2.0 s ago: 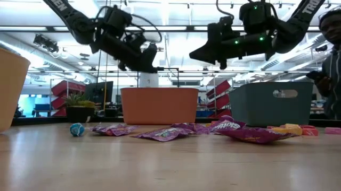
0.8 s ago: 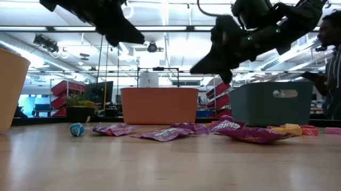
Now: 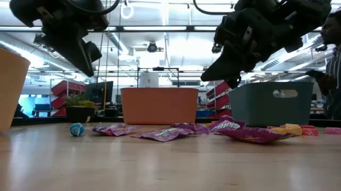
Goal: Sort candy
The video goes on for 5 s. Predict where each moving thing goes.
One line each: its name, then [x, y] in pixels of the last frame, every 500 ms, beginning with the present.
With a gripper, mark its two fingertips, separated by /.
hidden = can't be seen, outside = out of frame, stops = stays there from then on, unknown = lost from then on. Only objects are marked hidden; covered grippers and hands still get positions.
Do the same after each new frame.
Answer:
blue wrapped lollipop: [77, 129] [77, 129] [77, 129] [77, 129] [77, 129] [80, 129] [93, 127] [97, 127] stops
robot's left gripper: [91, 75]/[87, 72] [92, 72]/[87, 68] [77, 74]/[69, 70] [81, 97]/[75, 96] [80, 103]/[73, 100] [82, 118]/[76, 117] [85, 125]/[82, 126] [93, 122]/[89, 125] [99, 122]/[94, 125] [102, 124]/[95, 127] [106, 124]/[99, 127]
robot's right gripper: [202, 79]/[202, 79] [205, 75]/[205, 75] [198, 69]/[197, 70] [196, 67]/[195, 68] stops

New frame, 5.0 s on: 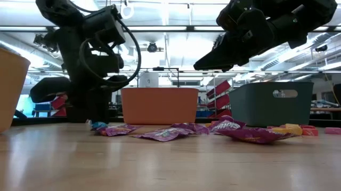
blue wrapped lollipop: [99, 126] [98, 126] [98, 126] [97, 126] [93, 126] [86, 126] stops
robot's left gripper: [106, 124]/[99, 127] [106, 120]/[100, 120] [112, 117]/[108, 118] [117, 122]/[114, 122] [106, 129]/[103, 130] [102, 127]/[98, 128] [94, 115]/[89, 114] [99, 120]/[92, 121] [100, 123]/[93, 124] [102, 130]/[94, 132] [99, 132]/[95, 133]

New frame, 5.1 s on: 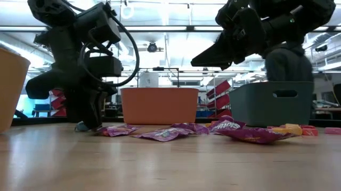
blue wrapped lollipop: [83, 126] [84, 120] [95, 94] [122, 67] [145, 47] [151, 50] [144, 77] [141, 86] hidden hidden hidden
robot's left gripper: [98, 132]/[96, 133] [98, 125]/[98, 125] [107, 98]/[107, 98] [145, 46]/[145, 46] [153, 40]/[153, 40] [155, 46]/[155, 46] [150, 74]/[150, 74] [146, 87]/[146, 87] [144, 89]/[145, 89] stops
robot's right gripper: [192, 63]/[191, 64] [192, 63]/[191, 64] [192, 63]/[191, 64] [190, 59]/[189, 60] [189, 57]/[188, 58] stops

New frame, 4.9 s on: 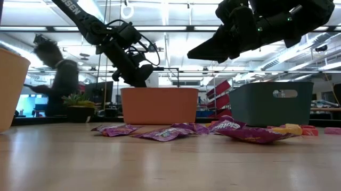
robot's left gripper: [143, 89]/[146, 89] [152, 67]/[154, 66] [156, 20]/[157, 19] outside outside outside outside outside outside outside outside
robot's right gripper: [188, 56]/[187, 57] [186, 50]/[186, 51] [183, 35]/[183, 36] [182, 17]/[182, 18] outside [169, 22]/[170, 23] [205, 54]/[205, 55] [236, 73]/[234, 74] [229, 101]/[228, 102] [223, 100]/[223, 102] [221, 111]/[222, 112]

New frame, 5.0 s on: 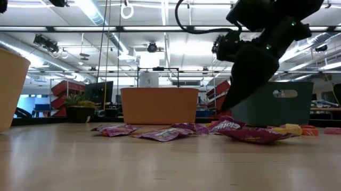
purple Skittles packet: [227, 125] [230, 124] [230, 120] [232, 123] [224, 101] [230, 70] [246, 63] [252, 85] hidden hidden hidden
robot's right gripper: [221, 111]/[222, 112] [223, 125]/[224, 125] [224, 136]/[224, 135] [222, 132]/[222, 132] [217, 90]/[217, 90] [229, 54]/[229, 54] [248, 56]/[248, 56] [254, 76]/[254, 76] [250, 94]/[250, 94] [249, 104]/[251, 103] [249, 104]/[252, 103]

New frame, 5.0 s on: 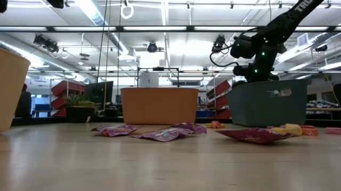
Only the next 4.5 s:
robot's right gripper: [249, 104]/[252, 103] [253, 99]/[256, 98] [252, 78]/[255, 78] [232, 47]/[232, 49] [218, 34]/[216, 37] [200, 55]/[198, 57] [190, 91]/[189, 91] [192, 118]/[190, 116] [195, 127]/[193, 123] [197, 128]/[195, 124]

